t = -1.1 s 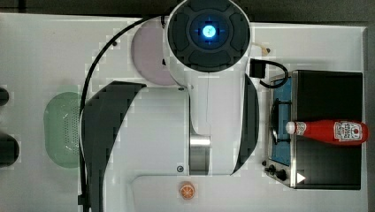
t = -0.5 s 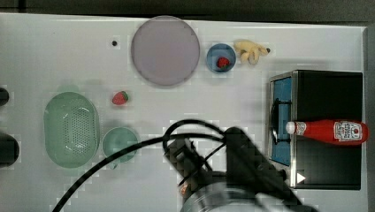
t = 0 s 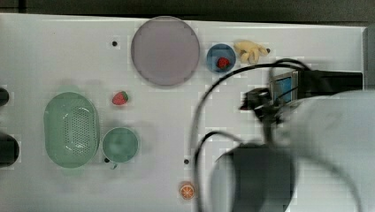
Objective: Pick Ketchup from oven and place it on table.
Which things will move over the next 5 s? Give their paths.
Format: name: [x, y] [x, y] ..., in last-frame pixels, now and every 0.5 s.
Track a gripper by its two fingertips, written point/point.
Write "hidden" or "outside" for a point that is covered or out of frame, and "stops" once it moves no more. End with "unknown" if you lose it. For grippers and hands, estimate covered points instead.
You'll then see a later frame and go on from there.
red ketchup bottle: hidden hidden [330, 131] [330, 131] [329, 126] [327, 123] hidden hidden hidden hidden hidden
gripper: [277, 146]/[261, 108] [327, 147]/[324, 112] [355, 149]/[354, 117] [337, 145]/[338, 115] [335, 138]/[335, 118] [332, 129]/[331, 105] [253, 87]/[242, 62] [167, 102]/[152, 87] [199, 123]/[188, 108] [208, 138]/[196, 121] [207, 116]/[192, 95]

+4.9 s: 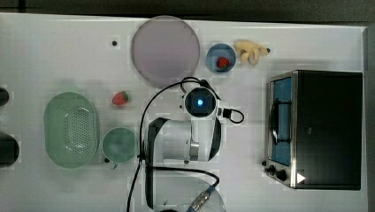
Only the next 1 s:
gripper: [206, 123]/[191, 103] [214, 92]/[196, 66] [221, 81]/[198, 47]

